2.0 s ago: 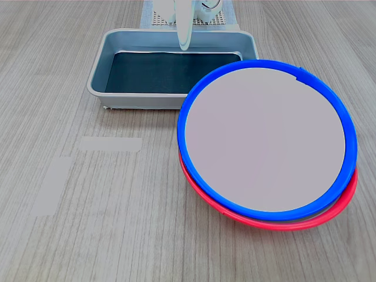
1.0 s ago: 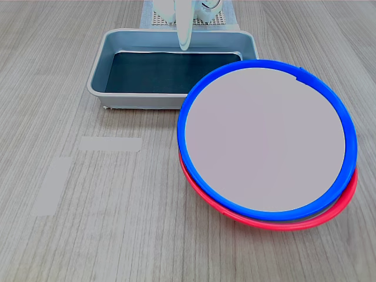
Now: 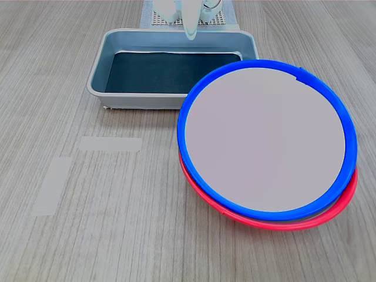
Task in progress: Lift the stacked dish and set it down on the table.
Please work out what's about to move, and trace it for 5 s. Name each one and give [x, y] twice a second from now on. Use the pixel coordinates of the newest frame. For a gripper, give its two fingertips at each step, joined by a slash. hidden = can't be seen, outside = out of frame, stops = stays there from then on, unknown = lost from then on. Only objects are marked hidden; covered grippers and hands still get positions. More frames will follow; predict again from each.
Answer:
white bowl with blue rim: [267, 140] [267, 140] [280, 140] [303, 139] [303, 144] [297, 152] [295, 155] [298, 152] [281, 131] [168, 101] [123, 131]
white bowl with red rim: [268, 160] [268, 160] [279, 161] [298, 162] [299, 167] [296, 173] [295, 176] stops
white robot gripper: [191, 39]/[191, 34] [224, 57]/[246, 56] [240, 72]/[266, 75] [247, 86]/[262, 92] [242, 78]/[255, 82] [235, 65]/[248, 65] [237, 76]/[251, 79] [244, 95]/[260, 102] [232, 68]/[243, 75] [159, 32]/[158, 39] [123, 71]/[120, 78]

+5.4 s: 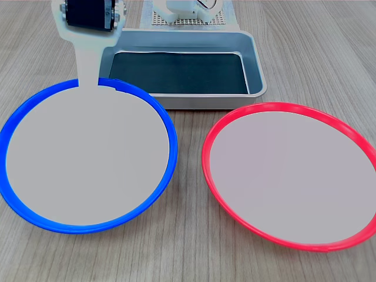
white bowl with blue rim: [86, 156] [95, 162] [97, 164] stops
white bowl with red rim: [295, 177] [295, 177] [295, 177] [295, 177] [295, 177] [293, 175] [283, 166] [279, 164] stops
white robot gripper: [94, 102]/[89, 110] [109, 112]/[106, 119] [118, 116]/[117, 126] [127, 81]/[130, 87] [200, 92]/[220, 101] [230, 122]/[243, 131] [220, 108]/[228, 117] [205, 69]/[210, 72] [193, 36]/[195, 34] [186, 28]/[186, 23] [182, 41]/[181, 36]

